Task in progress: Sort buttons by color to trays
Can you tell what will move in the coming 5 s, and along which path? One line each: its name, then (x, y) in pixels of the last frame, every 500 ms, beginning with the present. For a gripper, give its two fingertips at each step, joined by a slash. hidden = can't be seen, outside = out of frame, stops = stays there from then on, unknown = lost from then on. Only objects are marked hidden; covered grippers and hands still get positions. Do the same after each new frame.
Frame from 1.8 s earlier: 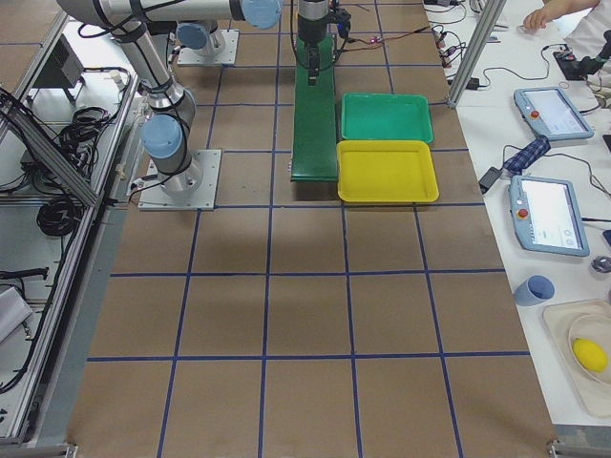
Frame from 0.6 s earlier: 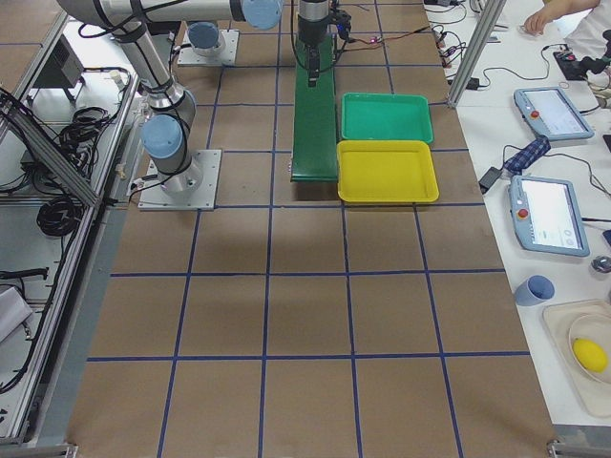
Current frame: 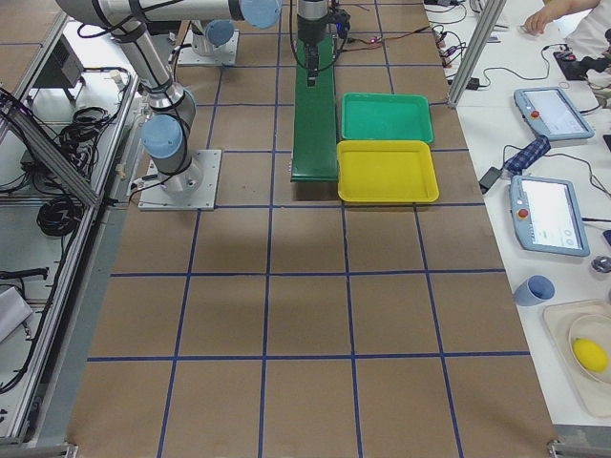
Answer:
plain orange cylinder: hidden hidden hidden hidden hidden hidden hidden (323, 30) (319, 36) (316, 40) (315, 44)
robot's left gripper: outside outside outside/(314, 4) outside/(315, 6) outside/(319, 2) outside/(322, 4) (324, 14)/(323, 19) (324, 26)/(323, 31) (317, 32)/(316, 37) (314, 28)/(311, 36) (315, 12)/(312, 22)

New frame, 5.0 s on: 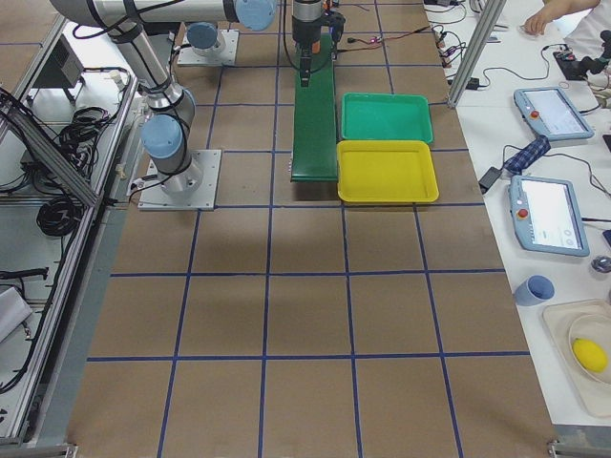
plain orange cylinder: (315, 44) (315, 46) (315, 49) (315, 51) (315, 53) (315, 55) (315, 57) (314, 59) (314, 62) (314, 65) (314, 68)
robot's left gripper: (315, 12)/(312, 22) outside/(316, 9) (324, 1)/(321, 11) (333, 4)/(326, 13) outside/(335, 2) outside/(330, 1) outside/(325, 5) (328, 3)/(325, 8) outside/(328, 1) outside (332, 4)/(324, 6)

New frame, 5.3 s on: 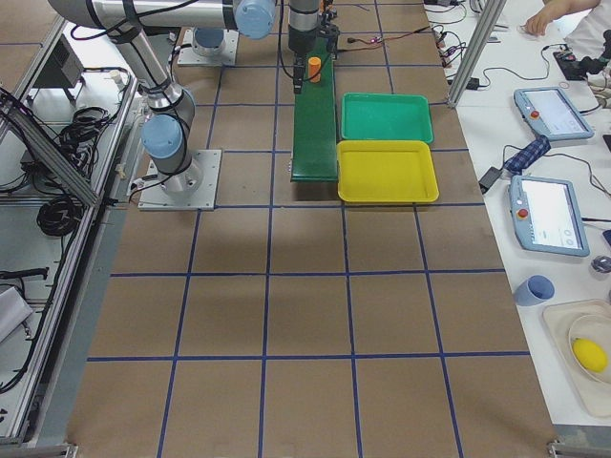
plain orange cylinder: (314, 70) (314, 73) (314, 75) (314, 79) (314, 82) (314, 84) (314, 87) (314, 91) (314, 94) (314, 98) (314, 101)
yellow push button: hidden hidden (317, 48) (316, 50) (316, 53) (316, 56) (316, 59) (316, 62) (316, 65) (316, 68) (316, 71)
orange cylinder with white marking: hidden hidden (326, 5) (325, 5) (325, 6) (325, 6) (325, 6) (326, 5) (327, 4) (324, 24) (321, 42)
robot's left gripper: (326, 18)/(317, 19) (322, 35)/(313, 36) (324, 41)/(308, 42) (330, 25)/(311, 29) outside/(323, 4) outside/(326, 1) (337, 8)/(324, 9) (336, 10)/(327, 10) (336, 4)/(326, 4) (331, 19)/(321, 20) (331, 39)/(320, 40)

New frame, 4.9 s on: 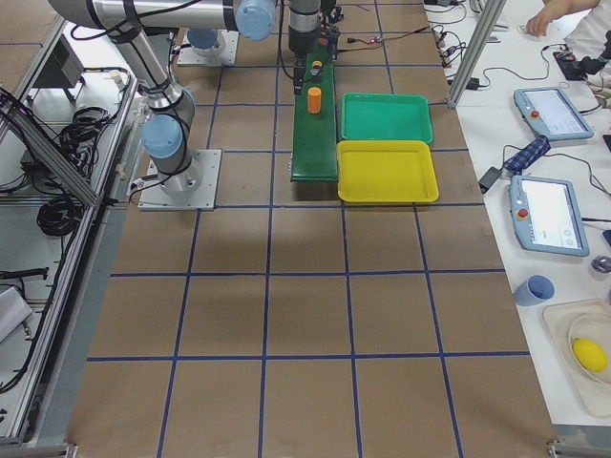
plain orange cylinder: (314, 100) (314, 104) (314, 107) (314, 110) (314, 114) (314, 117) (314, 121) (314, 124) (314, 128) (314, 132) (314, 136)
yellow push button: (316, 70) (316, 73) (316, 76) (316, 79) (316, 82) (316, 85) (316, 88) (316, 91) (316, 93) (316, 97) (316, 100)
orange cylinder with white marking: (322, 40) (318, 47) (314, 54) (313, 59) (315, 61) (317, 64) (316, 66) (316, 69) (315, 71) (315, 75) (314, 77)
robot's left gripper: (332, 36)/(321, 37) (326, 45)/(315, 46) (324, 45)/(307, 47) (331, 20)/(314, 26) (333, 7)/(319, 14) (348, 1)/(331, 6) (349, 12)/(333, 11) (348, 19)/(334, 18) (348, 17)/(339, 17) (344, 20)/(334, 20) (336, 36)/(325, 38)
robot's right gripper: (300, 76)/(298, 94) (300, 76)/(298, 94) (300, 76)/(297, 94) (300, 75)/(297, 93) (306, 73)/(290, 88) (309, 75)/(287, 86) (310, 78)/(286, 87) (312, 80)/(287, 88) (315, 77)/(289, 84) (314, 80)/(288, 85) (323, 93)/(298, 96)

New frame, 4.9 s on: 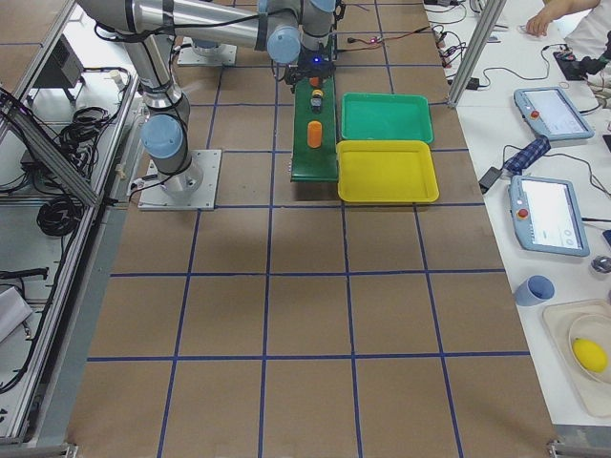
plain orange cylinder: (314, 135) (314, 138) (314, 141) (314, 145) (314, 148) (314, 152) (314, 156) (314, 160) (314, 164) (314, 177) (313, 190)
yellow push button: (316, 99) (316, 102) (316, 105) (316, 109) (315, 112) (311, 115) (314, 115) (332, 122) (358, 134) (361, 150) (363, 167)
green push button: hidden hidden hidden hidden (314, 16) (314, 16) (314, 16) (317, 15) (322, 13) (320, 25) (319, 38)
robot's left gripper: (337, 32)/(327, 33) (328, 49)/(317, 50) (323, 51)/(307, 54) (329, 24)/(314, 31) (328, 10)/(312, 15) (327, 20)/(313, 21) (327, 23)/(313, 24) (325, 24)/(315, 24) (328, 22)/(321, 23) (338, 27)/(331, 27) (327, 47)/(320, 48)
robot's right gripper: (318, 89)/(293, 92) (328, 100)/(304, 103) (330, 106)/(307, 107) (328, 109)/(305, 109) (321, 115)/(298, 114) (317, 119)/(296, 119) (314, 120)/(304, 121) (333, 115)/(322, 117) (360, 134)/(349, 137) (372, 156)/(362, 159) (374, 158)/(357, 164)

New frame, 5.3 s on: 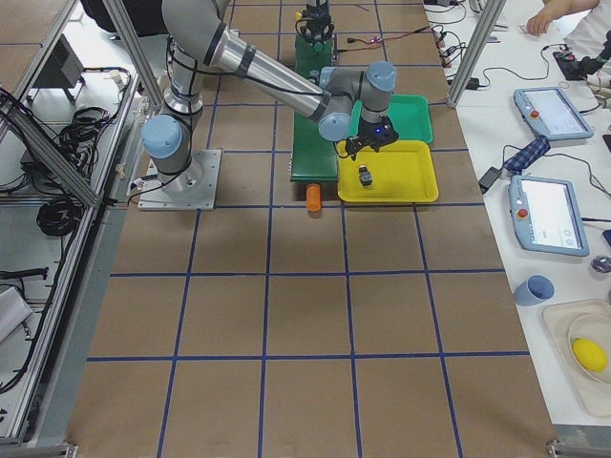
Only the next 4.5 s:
orange cylinder with white marking: hidden hidden (315, 113) (315, 116) (315, 119) (315, 122) (315, 126) (315, 130) (315, 133) (315, 137)
green push button: (318, 45) (315, 66) (313, 87) (313, 90) (312, 93) (312, 96) (312, 100) (312, 103) (314, 106) (316, 109)
yellow push button: (303, 15) hidden hidden hidden hidden hidden hidden (315, 13) hidden hidden
robot's left gripper: (322, 54)/(315, 54) (331, 40)/(315, 45) (328, 13)/(313, 17) (314, 7)/(297, 8) (313, 13)/(297, 11) (315, 19)/(303, 17) (317, 16)/(309, 16) (331, 20)/(322, 20) (332, 42)/(322, 43) (329, 45)/(315, 47)
robot's right gripper: (376, 144)/(352, 152) (357, 104)/(333, 111) (340, 87)/(315, 92) (331, 86)/(306, 90) (326, 89)/(301, 90) (327, 93)/(302, 94) (327, 98)/(304, 99) (326, 106)/(304, 106) (326, 109)/(305, 109) (321, 111)/(311, 112)

